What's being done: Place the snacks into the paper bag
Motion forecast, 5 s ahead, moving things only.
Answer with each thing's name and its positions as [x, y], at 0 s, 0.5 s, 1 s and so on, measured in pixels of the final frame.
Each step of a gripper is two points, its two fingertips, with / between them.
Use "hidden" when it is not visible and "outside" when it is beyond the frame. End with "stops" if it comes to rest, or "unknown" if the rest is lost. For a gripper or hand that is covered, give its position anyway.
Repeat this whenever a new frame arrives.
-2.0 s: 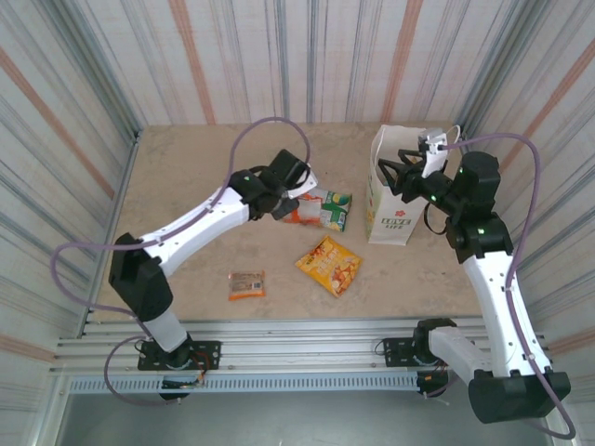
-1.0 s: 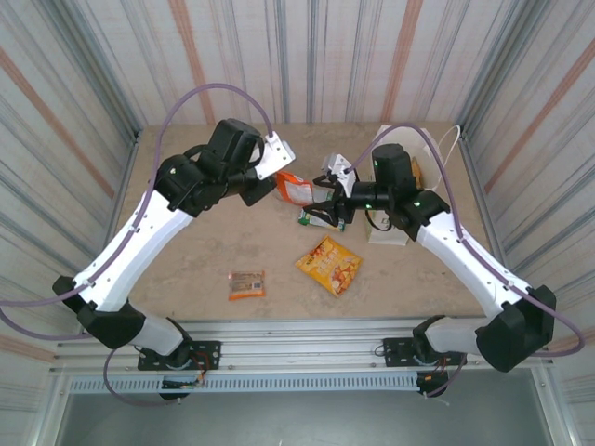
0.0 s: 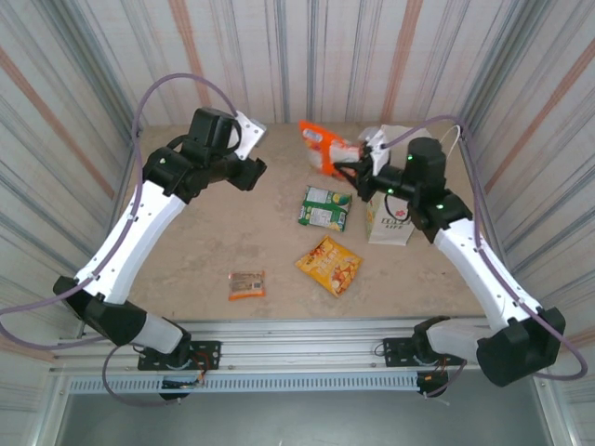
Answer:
orange and white snack bag: [331, 151] [403, 111] [406, 151] [398, 179] [398, 179] [398, 179] [398, 179] hidden hidden hidden hidden
green snack bag: [325, 208] [325, 208] [325, 208] [325, 208] [325, 208] [325, 208] [314, 199] [298, 181] [309, 180] [320, 179] [347, 165]
robot's left gripper: [243, 155]/[264, 169] [265, 181]/[283, 184] [280, 188]/[295, 187] [287, 198]/[301, 195] [296, 199]/[308, 196] [309, 200]/[313, 199] [308, 184]/[308, 184] [291, 171]/[291, 171] [295, 187]/[295, 187] [297, 187]/[297, 188] [279, 164]/[293, 180]
robot's right gripper: [335, 166]/[338, 162] [416, 108]/[421, 108] [412, 133]/[426, 137] [409, 144]/[425, 146] [389, 157]/[405, 155] [389, 161]/[404, 159] [386, 165]/[402, 161] [341, 177]/[356, 164] [315, 192]/[324, 177] [308, 199]/[310, 194] [345, 168]/[347, 166]

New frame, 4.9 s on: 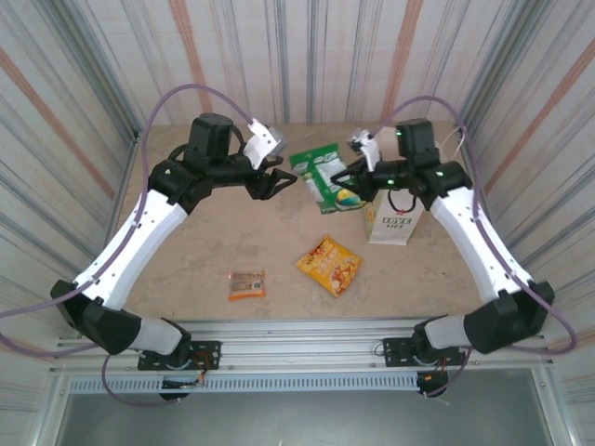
green snack bag: [328, 178] [421, 111] [423, 137] [426, 104] [443, 106] [404, 175] [391, 174] [391, 174] hidden [391, 174] [391, 174]
yellow snack bag: [329, 266] [329, 266] [329, 266] [329, 266] [329, 266] [329, 266] [331, 266] [330, 268] [322, 235] [311, 219] [341, 183]
robot's left gripper: [282, 162]/[294, 179] [285, 206]/[297, 211] [300, 231]/[312, 234] [304, 234]/[315, 237] [307, 243]/[317, 246] [311, 247]/[319, 250] [314, 247]/[319, 249] [317, 254]/[317, 254] [311, 218]/[311, 218] [294, 203]/[295, 204] [290, 194]/[290, 194]
robot's right gripper: [332, 181]/[334, 179] [421, 118]/[424, 118] [426, 132]/[430, 132] [431, 104]/[433, 104] [447, 107]/[449, 108] [427, 127]/[442, 129] [402, 134]/[417, 132] [390, 141]/[404, 136] [356, 166]/[369, 153] [325, 205]/[335, 183] [312, 210]/[313, 205]

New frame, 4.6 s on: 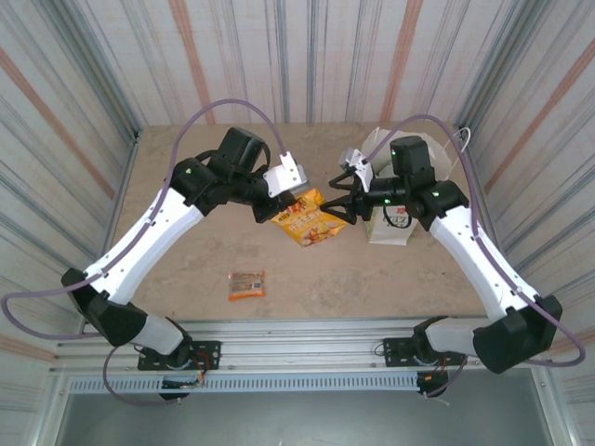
yellow snack bag: [309, 217] [349, 175] [390, 132] [413, 131] [401, 166] [394, 173] [394, 173] hidden hidden [394, 173] [394, 173]
small orange snack packet: [246, 285] [246, 285] [246, 285] [246, 285] [246, 285] [246, 284] [246, 280] [251, 268] [258, 249] [271, 226] [273, 221]
robot's left gripper: [294, 203]/[294, 203] [289, 191]/[290, 193] [265, 205]/[275, 225] [250, 251]/[259, 275] [242, 259]/[252, 288] [242, 269]/[251, 297] [244, 272]/[250, 289] [249, 276]/[253, 285] [259, 242]/[264, 252] [271, 219]/[275, 229] [274, 214]/[278, 225]
robot's right gripper: [321, 209]/[330, 187] [313, 207]/[313, 206] [360, 145]/[361, 144] [432, 117]/[435, 118] [415, 131]/[430, 133] [399, 140]/[414, 141] [400, 140]/[415, 140] [392, 150]/[406, 149] [347, 177]/[360, 173] [292, 204]/[307, 203] [274, 209]/[286, 210]

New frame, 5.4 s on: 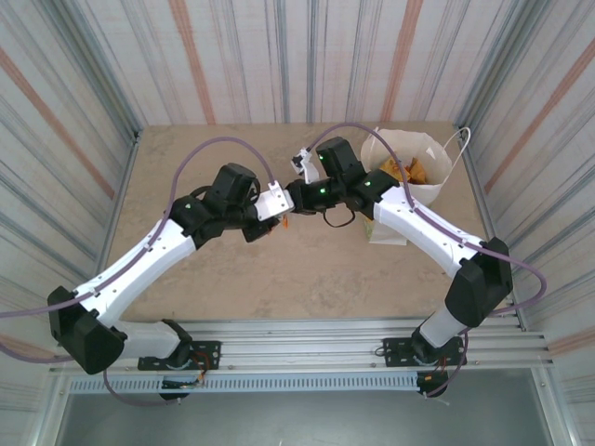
green snack bag: hidden hidden hidden hidden hidden hidden hidden hidden [312, 178] [295, 181] [295, 181]
yellow snack bag: [394, 173] [394, 173] [394, 173] [394, 173] [394, 173] [394, 173] [391, 172] [358, 175] [300, 182] [282, 187] [282, 187]
small orange snack packet: [275, 217] [294, 200] [367, 134] [420, 118] [416, 175] [415, 176] [412, 175] [380, 178] [324, 185] [308, 189] [308, 189]
white paper bag: [400, 185] [400, 185] [400, 185] [400, 185] [400, 185] [400, 185] [397, 184] [366, 187] [311, 195] [294, 198] [294, 198]
robot's left gripper: [273, 209]/[278, 222] [274, 192]/[287, 219] [309, 159]/[324, 187] [350, 144]/[362, 169] [368, 134]/[379, 154] [378, 144]/[378, 144] [376, 144]/[377, 144] [334, 150]/[334, 150] [263, 158]/[263, 158] [232, 158]/[253, 172] [178, 189]/[216, 193]
robot's right gripper: [273, 207]/[280, 208] [290, 194]/[291, 194] [377, 122]/[378, 123] [432, 111]/[434, 111] [446, 109]/[461, 116] [465, 114]/[480, 123] [455, 133]/[455, 134] [412, 131]/[412, 131] [350, 140]/[350, 140] [337, 134]/[351, 136] [396, 153]/[427, 159]

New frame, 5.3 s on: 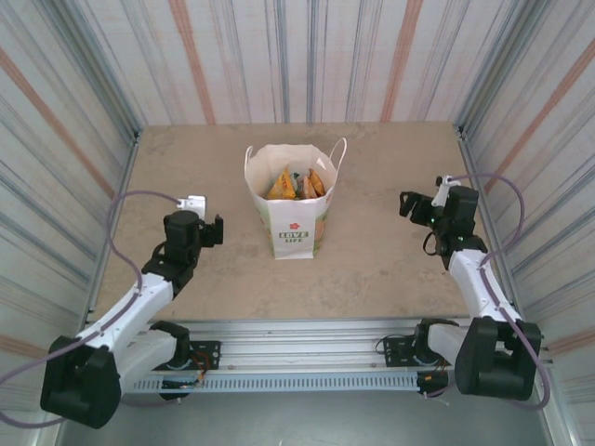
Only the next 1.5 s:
robot's left gripper: [181, 214]/[216, 216] [178, 216]/[210, 216] [173, 209]/[205, 206] [173, 210]/[205, 208]
robot's right gripper: [401, 194]/[430, 202] [411, 207]/[440, 216] [392, 205]/[420, 207] [394, 205]/[423, 208]

